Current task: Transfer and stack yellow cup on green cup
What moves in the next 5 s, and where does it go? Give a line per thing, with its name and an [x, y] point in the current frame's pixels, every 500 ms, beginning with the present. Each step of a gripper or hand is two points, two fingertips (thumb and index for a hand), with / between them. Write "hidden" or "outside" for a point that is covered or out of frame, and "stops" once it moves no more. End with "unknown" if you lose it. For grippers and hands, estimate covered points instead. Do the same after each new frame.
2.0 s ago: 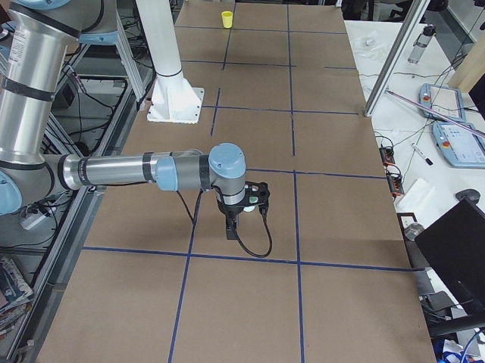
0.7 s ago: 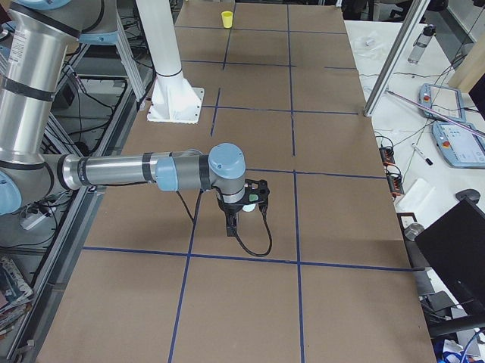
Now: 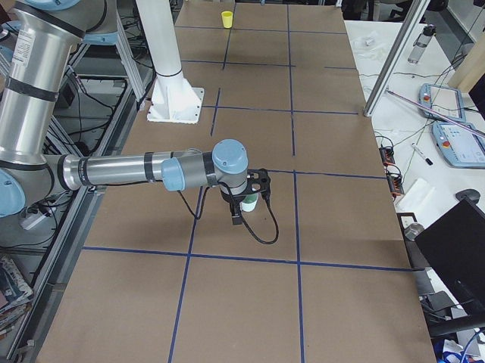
robot's left gripper: [259, 4]/[260, 7] [255, 11]/[261, 16] [249, 23]/[257, 30] [244, 26]/[255, 33] [236, 19]/[249, 24] [229, 17]/[242, 20] [227, 21]/[239, 22] [225, 21]/[237, 22] [224, 22]/[236, 22] [222, 21]/[233, 21] [221, 21]/[232, 20]

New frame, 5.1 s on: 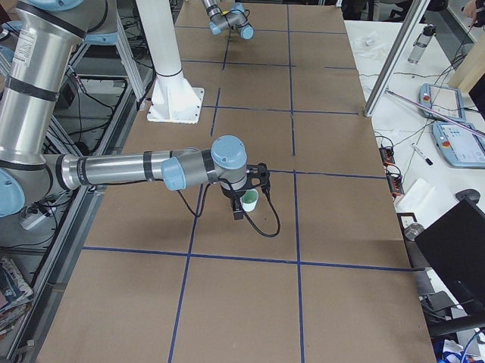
yellow cup: [227, 19] [227, 19] [227, 19] [227, 19] [227, 19] [227, 19] [236, 16] [248, 13] [263, 13] [279, 14] [286, 27]
human hand: outside outside outside outside outside outside outside [478, 189]/[468, 185] [475, 193]/[465, 189] [471, 198]/[461, 193] [471, 198]/[461, 194]
robot's left gripper: [220, 21]/[232, 20] [220, 22]/[231, 21] [220, 22]/[231, 21] [219, 22]/[230, 21] [219, 20]/[227, 19] [220, 19]/[228, 18] [229, 15]/[238, 15] [240, 13]/[249, 14] [253, 13]/[262, 16] [272, 15]/[280, 19] [294, 23]/[299, 29]

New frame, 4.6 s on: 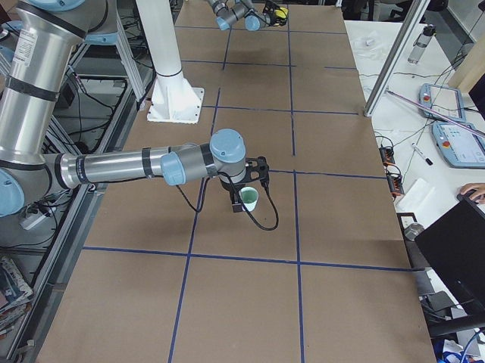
yellow cup: [281, 14] [287, 29] [293, 45] [294, 58] [286, 64] hidden hidden [263, 75] [258, 77] stops
robot's left gripper: [276, 16]/[284, 20] [296, 26]/[301, 31] [303, 45]/[304, 51] [298, 62]/[293, 68] [288, 70]/[279, 75] [277, 75]/[267, 78] [273, 77]/[262, 80] [267, 79]/[257, 83] [265, 80]/[254, 85] [262, 82]/[251, 86] [261, 82]/[250, 87]
robot's right gripper: [235, 183]/[238, 207] [235, 180]/[237, 204] [242, 174]/[244, 198] [252, 156]/[258, 178] [264, 122]/[271, 143] [266, 90]/[270, 111] [259, 75]/[260, 93] [255, 73]/[255, 90] [259, 70]/[258, 86] [262, 70]/[260, 85] [262, 73]/[261, 86]

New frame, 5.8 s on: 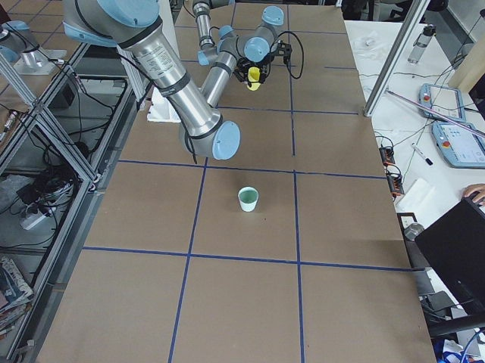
yellow cup: [254, 79] [253, 79] [254, 78] [254, 78] [255, 78] [257, 79] [260, 83] [269, 97] [270, 121] [264, 151] [254, 171]
robot's left gripper: [261, 82]/[250, 87] [261, 82]/[250, 87] [261, 82]/[250, 86] [262, 81]/[251, 86] [262, 81]/[251, 86] [263, 79]/[248, 85] [263, 79]/[248, 85] [263, 79]/[248, 85] [263, 79]/[248, 85] [264, 79]/[249, 85] [273, 76]/[259, 84]
robot's right gripper: [262, 71]/[260, 83] [261, 73]/[260, 85] [258, 75]/[257, 87] [257, 78]/[256, 85] [257, 80]/[257, 83] [256, 81]/[256, 83] [258, 83]/[258, 84] [268, 93]/[268, 94] [268, 122]/[268, 122] [260, 155]/[260, 155] [249, 179]/[249, 179]

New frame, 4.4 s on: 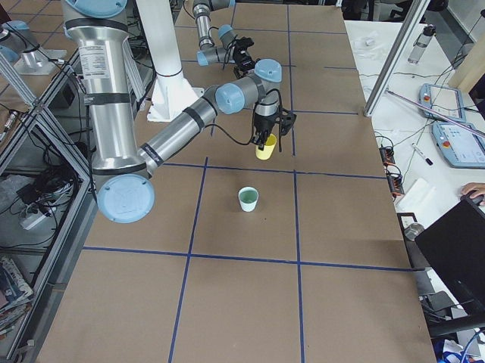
yellow cup: [266, 147] [256, 167] [250, 182] [251, 185] [253, 189] [251, 194] [248, 197] stops
robot's left gripper: [264, 79]/[248, 85] [269, 78]/[255, 85] [289, 71]/[277, 81] [291, 74]/[280, 83] [291, 74]/[279, 83] [291, 74]/[279, 83] [292, 73]/[281, 82] [305, 60]/[296, 69] [308, 37]/[302, 48] [303, 9]/[298, 18] outside
robot's right gripper: [262, 148]/[261, 148] [251, 175]/[251, 176] [245, 185]/[245, 186] [250, 191]/[249, 191] [250, 195]/[250, 195] [249, 193]/[249, 194] [250, 190]/[247, 197] [254, 180]/[247, 199] [261, 184]/[255, 205] [265, 197]/[262, 221] [259, 206]/[260, 231]

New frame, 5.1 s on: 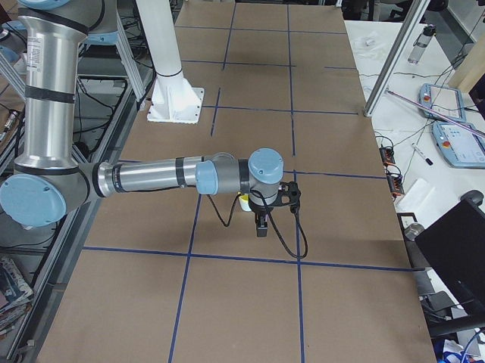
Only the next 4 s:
robot's right gripper: [258, 207]/[260, 232] [258, 213]/[261, 238] [256, 213]/[259, 238] [251, 213]/[254, 238] [249, 215]/[251, 239] [246, 212]/[248, 237] [245, 218]/[245, 244] stops

